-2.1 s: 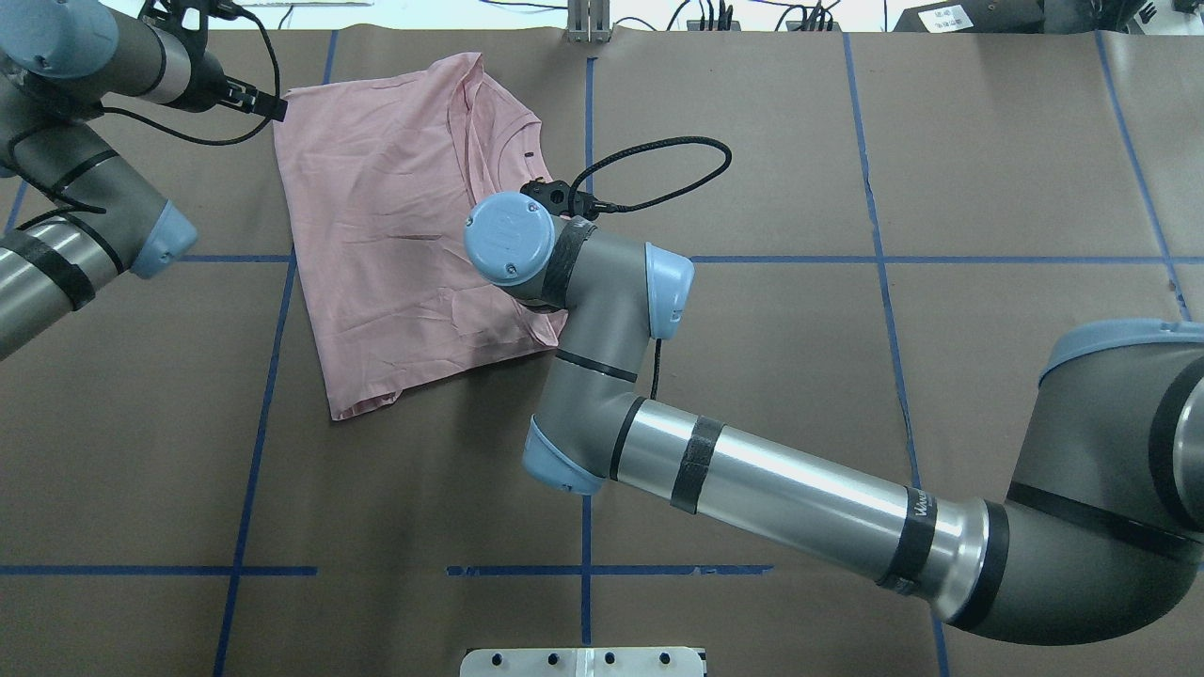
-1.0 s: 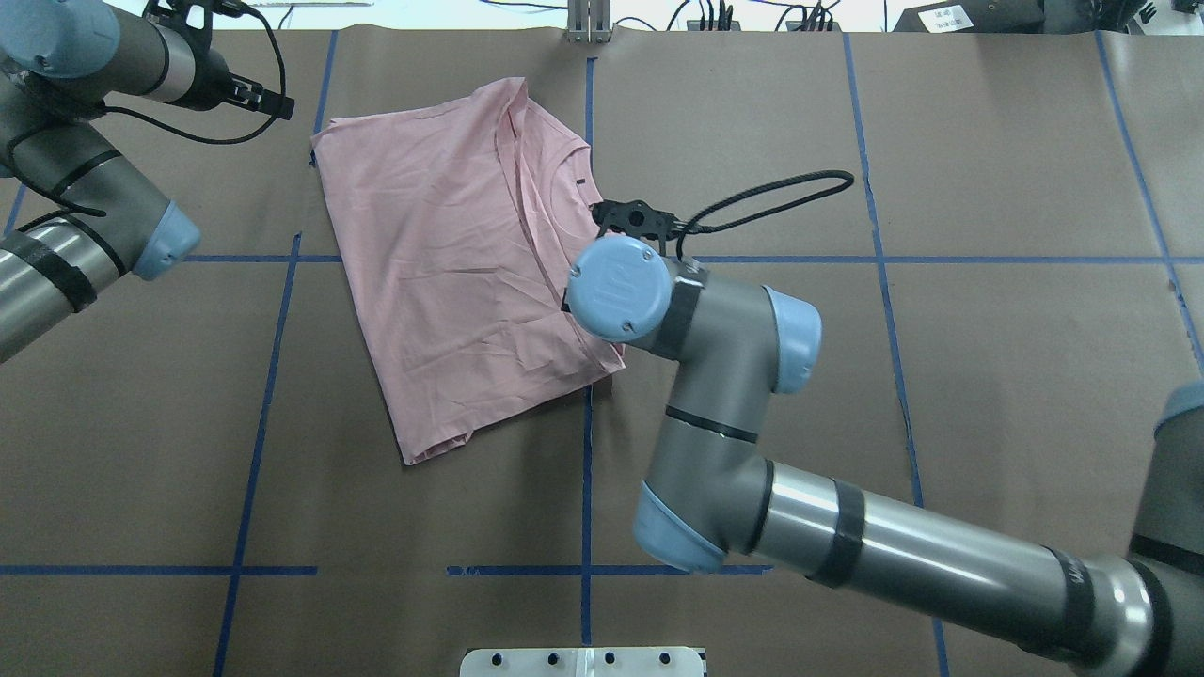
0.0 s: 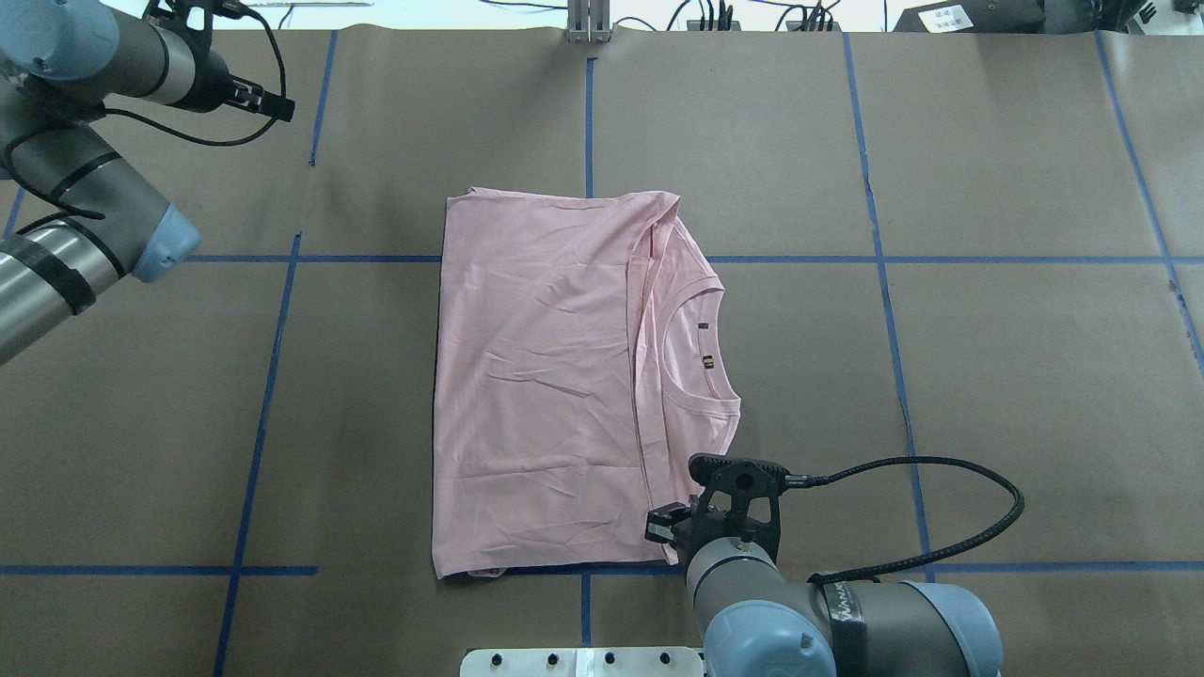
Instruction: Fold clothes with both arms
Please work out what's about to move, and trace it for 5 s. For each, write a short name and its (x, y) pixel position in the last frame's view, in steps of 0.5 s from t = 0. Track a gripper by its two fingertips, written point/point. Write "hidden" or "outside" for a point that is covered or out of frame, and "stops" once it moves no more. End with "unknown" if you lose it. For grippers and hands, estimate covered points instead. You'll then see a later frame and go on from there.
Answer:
robot's left gripper: (231, 88)/(291, 112) (231, 89)/(291, 112) (231, 89)/(291, 113) (232, 90)/(292, 114) (232, 90)/(292, 114) (233, 90)/(292, 113) (233, 89)/(293, 113) (233, 90)/(293, 114) (244, 91)/(303, 114) (300, 176)/(363, 187) (380, 410)/(451, 402)
robot's right gripper: (693, 501)/(695, 502) (658, 506)/(705, 508) (633, 516)/(700, 500) (655, 547)/(686, 534) (658, 568)/(680, 558) (669, 558)/(669, 557) (697, 547)/(697, 547) (707, 579)/(712, 578) (664, 558)/(728, 548) (661, 510)/(741, 504) (678, 489)/(756, 487)

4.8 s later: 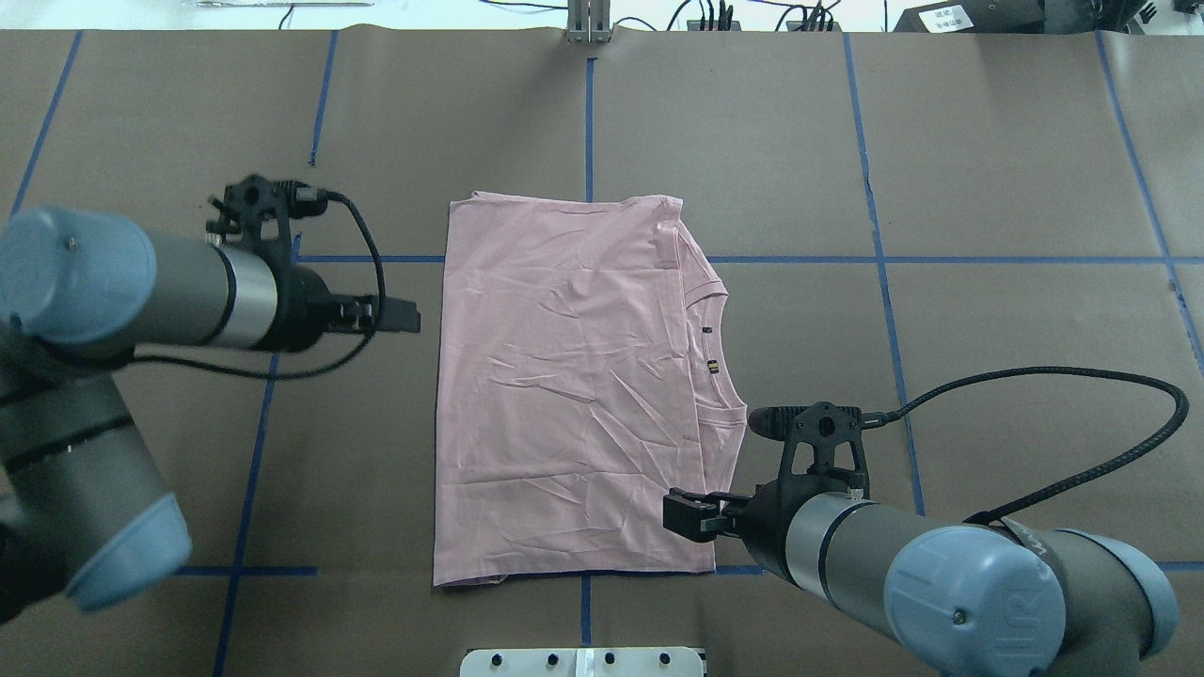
robot's left gripper: (347, 323)/(417, 323) (414, 508)/(477, 492) (424, 566)/(471, 553) (425, 572)/(468, 561) (433, 572)/(473, 562) (441, 571)/(470, 563) (457, 567)/(457, 567) (461, 567)/(462, 567) stops
robot's right gripper: (673, 498)/(752, 494) (684, 474)/(762, 474) (686, 465)/(764, 467) (687, 461)/(765, 464) (688, 459)/(766, 462) (688, 459)/(766, 461) (689, 460)/(766, 465) (689, 462)/(750, 478) (670, 471)/(720, 488) (657, 492)/(707, 510) (654, 515)/(705, 532)

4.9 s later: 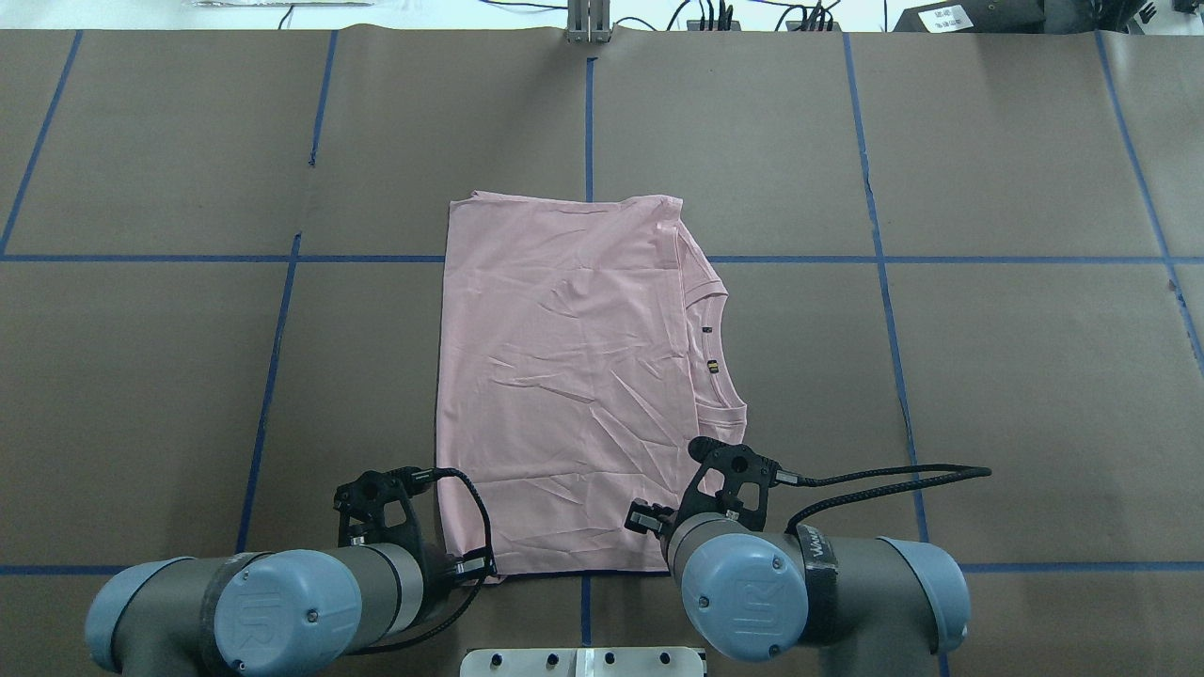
pink shirt: (579, 387) (579, 387) (579, 387) (579, 387) (579, 387) (579, 387) (582, 397) (585, 419) (587, 440) (587, 426) (590, 409)
robot's left gripper: (468, 564)/(468, 564) (468, 564)/(468, 563) (469, 564)/(469, 564) (469, 564)/(470, 564) (470, 564)/(470, 564) (472, 564)/(473, 564) (467, 570)/(468, 570) (437, 583)/(437, 583) (434, 508)/(435, 508) (434, 434)/(435, 434) (422, 305)/(430, 305)
robot's right gripper: (654, 513)/(705, 531) (655, 525)/(705, 543) (658, 526)/(708, 543) (667, 529)/(699, 542) (678, 533)/(683, 535) (677, 529)/(678, 530) (679, 524)/(681, 525) (715, 541)/(717, 542) (707, 510)/(709, 511) (685, 421)/(687, 422) (660, 320)/(664, 321)

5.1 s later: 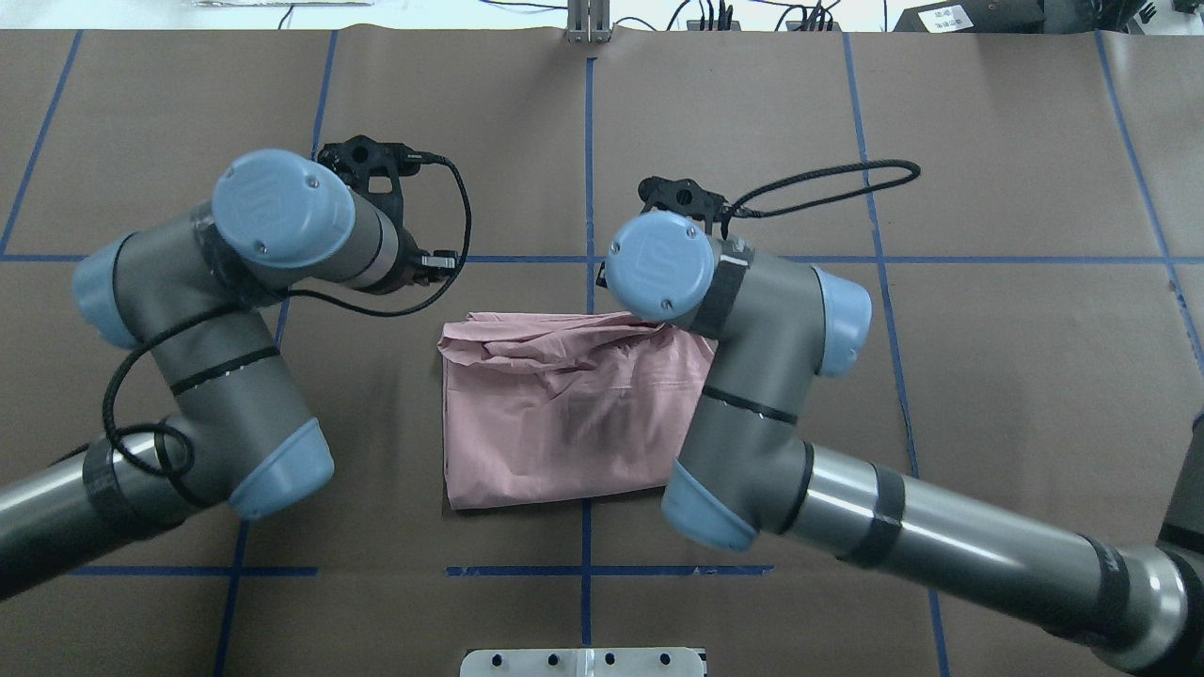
robot's left gripper: (412, 279)/(424, 279) (345, 195)/(401, 205) (322, 200)/(394, 214) (231, 211)/(302, 239) (33, 181)/(106, 222) outside/(9, 226) outside outside outside stops
robot's right gripper: (654, 298)/(661, 300) (664, 196)/(714, 204) (703, 185)/(771, 193) (860, 211)/(934, 203) (1142, 238)/outside outside outside outside stops

